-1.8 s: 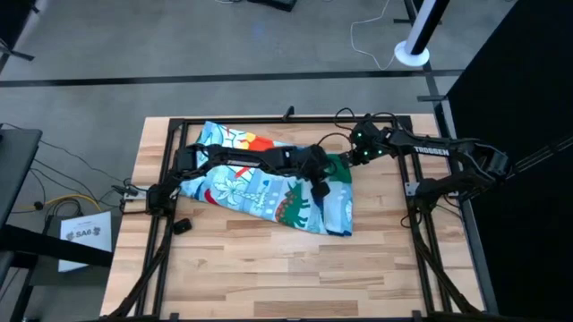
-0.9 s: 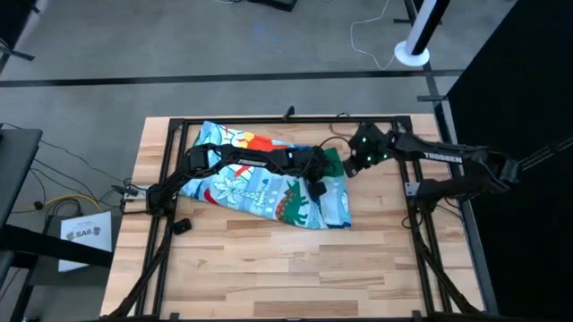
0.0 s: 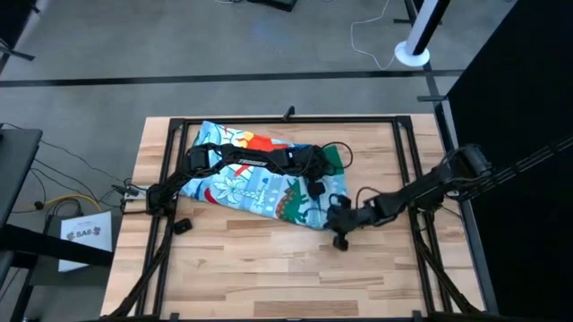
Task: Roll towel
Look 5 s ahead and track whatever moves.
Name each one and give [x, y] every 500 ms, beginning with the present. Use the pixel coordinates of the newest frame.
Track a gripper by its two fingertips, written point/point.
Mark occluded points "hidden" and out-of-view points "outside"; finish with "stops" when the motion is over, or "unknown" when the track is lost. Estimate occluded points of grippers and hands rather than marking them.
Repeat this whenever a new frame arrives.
left gripper: [327, 170]/[323, 177] [327, 170]/[323, 177] [327, 170]/[323, 177] [327, 170]/[323, 177] [327, 170]/[323, 177] [327, 170]/[323, 177] [329, 152]/[325, 159] [307, 150]/[303, 156] [273, 160]/[269, 164] [261, 163]/[257, 166] [280, 154]/[277, 158]
right gripper: [325, 217]/[325, 226] [337, 204]/[332, 212] [339, 197]/[335, 213] [336, 188]/[333, 202] [333, 180]/[330, 191] [326, 182]/[324, 193] [330, 173]/[329, 182] [321, 170]/[320, 178] [313, 167]/[315, 172] [318, 161]/[321, 164] [341, 145]/[345, 149]

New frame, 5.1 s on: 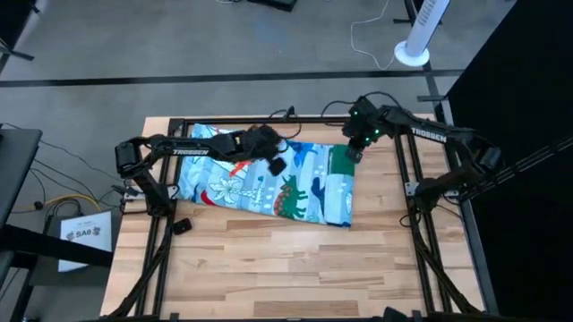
left gripper: [286, 151]/[282, 156] [327, 162]/[323, 166] [346, 164]/[343, 168] [341, 170]/[338, 174] [338, 168]/[336, 172] [338, 161]/[335, 165] [343, 174]/[340, 177] [336, 174]/[334, 178] [330, 178]/[327, 182] [326, 182]/[324, 185] [328, 183]/[325, 187]
right gripper: [346, 141]/[350, 146] [347, 143]/[351, 148] [361, 154]/[364, 159] [369, 155]/[372, 162] [364, 153]/[367, 160] [399, 91]/[390, 103] [368, 156]/[372, 165] [365, 161]/[368, 168] [362, 167]/[365, 174] [358, 176]/[360, 183] [356, 181]/[358, 188]

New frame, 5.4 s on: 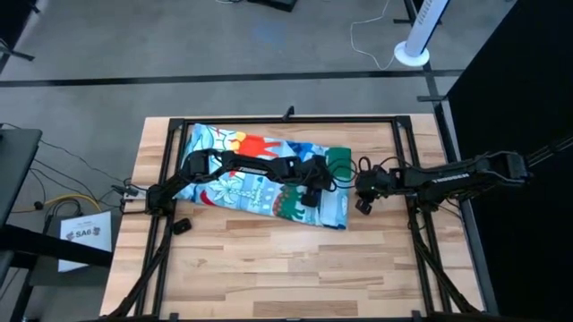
left gripper: [329, 184]/[327, 188] [335, 191]/[332, 195] [337, 192]/[334, 196] [337, 195]/[334, 199] [337, 199]/[334, 203] [340, 196]/[337, 199] [342, 196]/[339, 199] [342, 197]/[339, 200] [341, 196]/[338, 200] [338, 195]/[336, 199] [339, 210]/[337, 216]
right gripper: [355, 185]/[356, 192] [349, 184]/[350, 192] [349, 180]/[350, 188] [351, 182]/[352, 191] [348, 183]/[349, 191] [350, 186]/[351, 194] [348, 186]/[349, 195] [348, 189]/[350, 198] [351, 197]/[353, 208] [355, 206]/[357, 219] [355, 214]/[358, 228]

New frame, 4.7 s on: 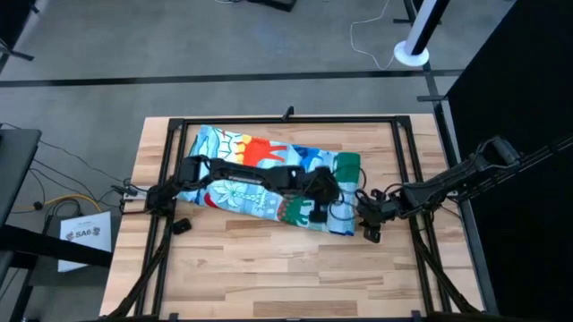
left gripper: [338, 195]/[335, 199] [340, 213]/[338, 220] [342, 218]/[340, 225] [342, 219]/[339, 226] [340, 221]/[338, 227] [345, 217]/[339, 227] [345, 219]/[339, 228] [341, 218]/[336, 227] stops
right gripper: [356, 209]/[359, 224] [354, 214]/[357, 230] [355, 216]/[357, 232] [354, 219]/[357, 233] [346, 219]/[348, 232] [346, 219]/[348, 232] [347, 220]/[349, 232] [342, 219]/[344, 230] [338, 218]/[339, 229] [336, 217]/[338, 228] [330, 219]/[332, 229]

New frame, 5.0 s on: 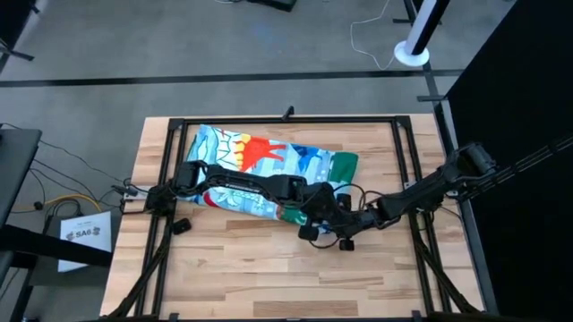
left gripper: [338, 216]/[334, 224] [339, 217]/[335, 226] [335, 215]/[332, 225] [329, 216]/[326, 223] [326, 222]/[323, 228] [321, 226]/[319, 231] stops
right gripper: [330, 219]/[332, 229] [330, 220]/[332, 229] [329, 220]/[331, 229] [329, 220]/[331, 229] [333, 212]/[335, 221] [341, 197]/[343, 206] [337, 194]/[339, 203] [334, 194]/[336, 203] [334, 205]/[337, 214] [327, 215]/[330, 224] [324, 221]/[327, 230]

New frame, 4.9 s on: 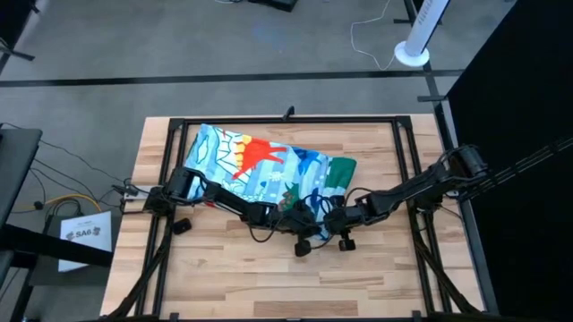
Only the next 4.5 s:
left gripper: [321, 228]/[318, 233] [324, 212]/[321, 220] [323, 220]/[321, 226] [322, 223]/[320, 228] [321, 225]/[318, 230] [319, 228]/[316, 232] [318, 229]/[316, 233] [318, 230]/[316, 235] stops
right gripper: [324, 221]/[327, 230] [324, 220]/[327, 229] [323, 220]/[326, 229] [328, 207]/[330, 215] [336, 186]/[338, 194] [339, 172]/[341, 180] [332, 163]/[335, 170] [329, 157]/[333, 162] [338, 149]/[341, 155] [335, 152]/[339, 157]

